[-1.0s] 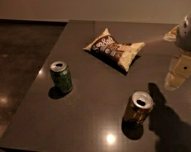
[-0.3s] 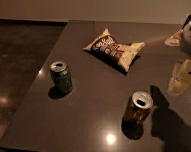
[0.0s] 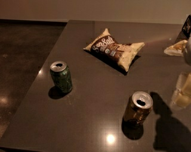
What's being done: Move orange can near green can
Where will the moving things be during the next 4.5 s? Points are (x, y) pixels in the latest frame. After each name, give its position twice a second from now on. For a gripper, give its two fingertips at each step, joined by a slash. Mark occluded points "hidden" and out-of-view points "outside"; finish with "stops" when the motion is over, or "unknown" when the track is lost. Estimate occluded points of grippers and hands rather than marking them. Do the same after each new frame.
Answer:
orange can: (138, 109) (138, 109) (138, 109) (133, 104) (129, 98) (120, 90) (104, 81) (93, 77) (88, 78) (86, 79)
robot gripper: (164, 52)/(173, 108) (148, 66)/(160, 126) (134, 75)/(147, 137) (128, 77)/(135, 123) (121, 79)/(124, 110) (111, 76)/(111, 95) (96, 68)/(94, 85) (85, 65)/(83, 81) (80, 66)/(77, 81) (78, 67)/(75, 83)

